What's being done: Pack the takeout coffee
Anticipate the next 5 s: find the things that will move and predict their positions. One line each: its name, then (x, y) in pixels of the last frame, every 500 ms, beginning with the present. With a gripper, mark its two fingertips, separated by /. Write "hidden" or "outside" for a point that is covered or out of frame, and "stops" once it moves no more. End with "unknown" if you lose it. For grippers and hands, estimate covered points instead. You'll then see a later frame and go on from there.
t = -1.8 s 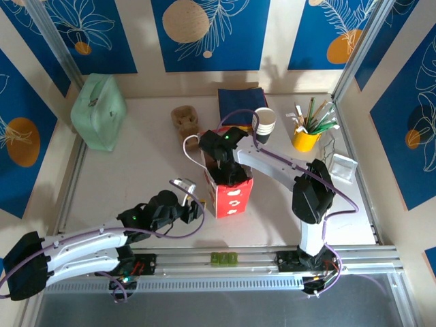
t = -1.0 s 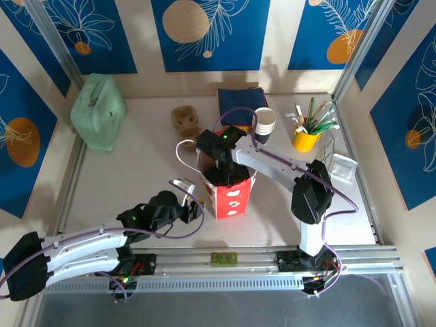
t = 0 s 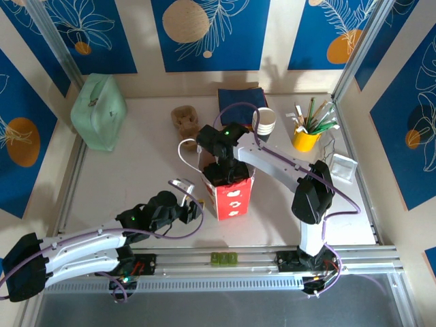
robot's right gripper: (216, 186)/(240, 179) (217, 184)/(238, 178) (218, 184)/(239, 178) (217, 185)/(237, 178) (215, 184)/(235, 176) (214, 182)/(235, 175) (213, 182)/(233, 176) (213, 181)/(231, 175) (212, 184)/(230, 177) (214, 181)/(230, 175) (214, 173)/(228, 168)

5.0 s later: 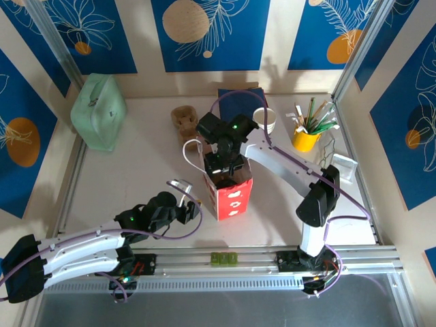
robot's left gripper: (186, 195)/(198, 201) (185, 195)/(198, 202) (180, 189)/(197, 198) (167, 180)/(189, 188) (145, 159)/(173, 164) (136, 152)/(165, 158) (140, 151)/(168, 158) stops
robot's right gripper: (214, 173)/(228, 169) (210, 156)/(227, 151) (222, 145)/(243, 138) (260, 123)/(283, 125) (281, 114)/(305, 116) (288, 112)/(311, 114) (295, 106)/(312, 108) (315, 119)/(328, 124) (318, 123)/(328, 128) (318, 123)/(329, 128) (317, 126)/(325, 130)

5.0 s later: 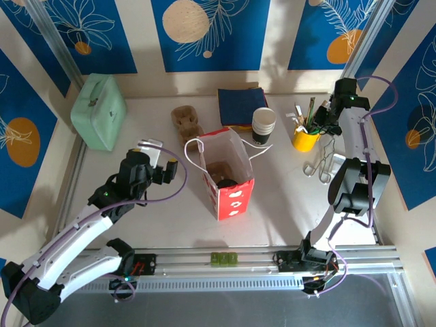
green wrapped straw: (315, 129) (314, 129) (313, 129) (313, 129) (313, 128) (314, 125) (316, 118) (297, 106) (263, 105) (244, 121) (234, 137)
robot's right gripper: (317, 126)/(325, 130) (310, 126)/(317, 129) (309, 128)/(314, 130) (311, 126)/(317, 128) (312, 126)/(316, 127) (316, 124)/(317, 124) (328, 112)/(329, 112) (316, 94)/(317, 95) (276, 94)/(279, 94) (261, 111)/(262, 111) (247, 124)/(249, 124)

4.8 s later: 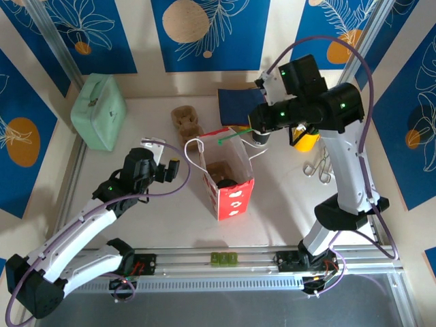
green wrapped straw: (240, 133) (226, 142) (219, 155) (228, 172) stops
robot's left gripper: (146, 151)/(173, 159) (147, 151)/(173, 158) (147, 152)/(173, 159) (147, 153)/(173, 160) (148, 153)/(174, 160) (151, 155)/(177, 161) stops
robot's right gripper: (253, 121)/(255, 121) (229, 132)/(231, 131) (214, 138)/(218, 136) (226, 109)/(240, 104) (244, 85)/(258, 84) (235, 92)/(247, 91) (230, 100)/(243, 99) (230, 107)/(244, 105) (230, 108)/(244, 106) (232, 113)/(246, 111) (235, 113)/(243, 112)

